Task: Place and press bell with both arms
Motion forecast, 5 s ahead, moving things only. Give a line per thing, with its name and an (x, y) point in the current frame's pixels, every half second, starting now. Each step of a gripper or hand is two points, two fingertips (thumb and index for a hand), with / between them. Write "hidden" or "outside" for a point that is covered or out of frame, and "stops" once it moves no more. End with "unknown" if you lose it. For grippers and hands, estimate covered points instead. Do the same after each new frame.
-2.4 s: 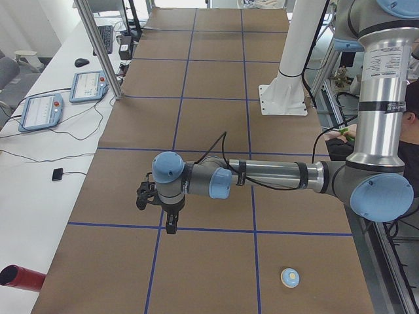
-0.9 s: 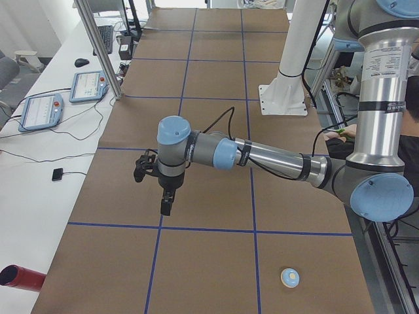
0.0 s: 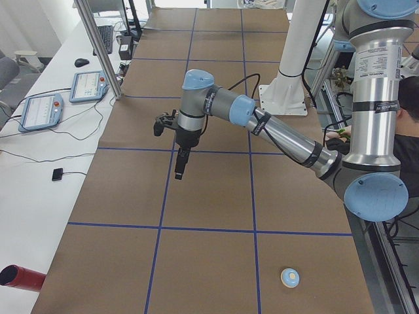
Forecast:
robot's left gripper: (179, 178)/(183, 163) (201, 171)/(199, 158) (226, 172)/(216, 165) (259, 191)/(243, 188) (276, 210)/(254, 207) (283, 234)/(260, 232) (290, 251)/(267, 249) (292, 262)/(269, 261) (300, 267)/(277, 266) (302, 271)/(279, 270) (302, 280)/(279, 278)

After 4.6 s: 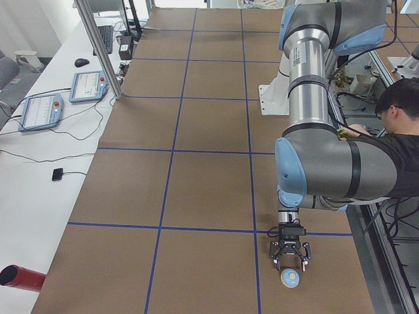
light blue bell: (290, 278) (290, 278) (294, 270) (298, 262) (303, 253) (300, 231) (295, 208) (252, 184) (212, 161) (186, 151) (175, 137)
robot's left gripper: (302, 272)/(279, 271) (302, 281)/(279, 279) (302, 284)/(279, 282) (304, 285)/(287, 285) (313, 263)/(295, 263) (318, 233)/(300, 235) (305, 216)/(289, 216) (253, 184)/(240, 183) (214, 167)/(204, 165) (183, 157)/(176, 154) (164, 140)/(161, 135)

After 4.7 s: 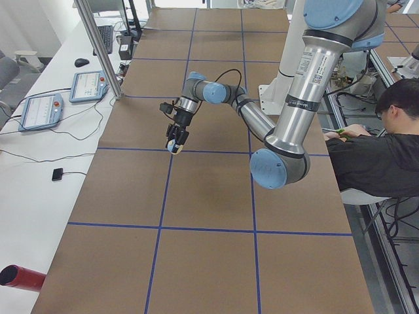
light blue bell: (174, 147) (177, 129) (179, 111) (181, 97) (183, 95) (185, 93) (186, 94) (187, 95) (188, 96) hidden hidden
robot's left gripper: (173, 152)/(167, 148) (162, 129)/(160, 123) (170, 110)/(172, 103) (178, 98)/(181, 91) (179, 95)/(183, 88) (180, 97)/(183, 90) (181, 98)/(185, 91) (183, 96)/(188, 86) (171, 92)/(177, 82) (155, 104)/(161, 95) (143, 120)/(151, 110)
robot's right gripper: (203, 3)/(203, 0) (203, 3)/(203, 0) (204, 4)/(203, 1) (204, 4)/(204, 1) (204, 3)/(204, 0) (204, 3)/(203, 0) (204, 3)/(203, 0) (203, 3)/(203, 0) (198, 3)/outside (182, 15)/(183, 12) (178, 34)/(179, 32)

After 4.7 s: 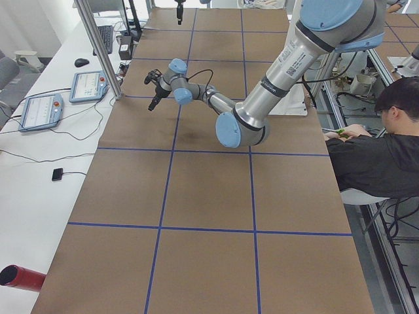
robot's left gripper: (150, 110)/(157, 101) (140, 131)/(148, 120) (138, 165)/(149, 152) (132, 186)/(146, 172) (132, 190)/(146, 176) stops
robot's right gripper: (178, 24)/(180, 20) (180, 42)/(180, 42) (180, 61)/(180, 61) (178, 76)/(178, 76) (180, 84)/(180, 84) (182, 87)/(182, 87) (184, 90)/(184, 90) stops

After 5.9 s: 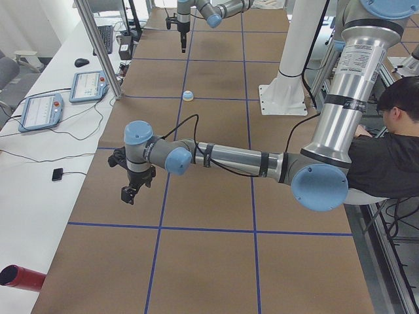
hand on the right: (355, 135)/(350, 132) outside outside outside outside (344, 134)/(339, 132) stops
robot's left gripper: (132, 203)/(148, 187) (137, 213)/(151, 194) (149, 230)/(160, 208) (157, 241)/(169, 219) (163, 250)/(174, 227) (174, 239)/(183, 215) (192, 234)/(198, 210) stops
robot's right gripper: (182, 51)/(182, 45) (187, 28)/(185, 21) (199, 10)/(197, 5) (208, 7)/(206, 2) (211, 8)/(210, 3) stops

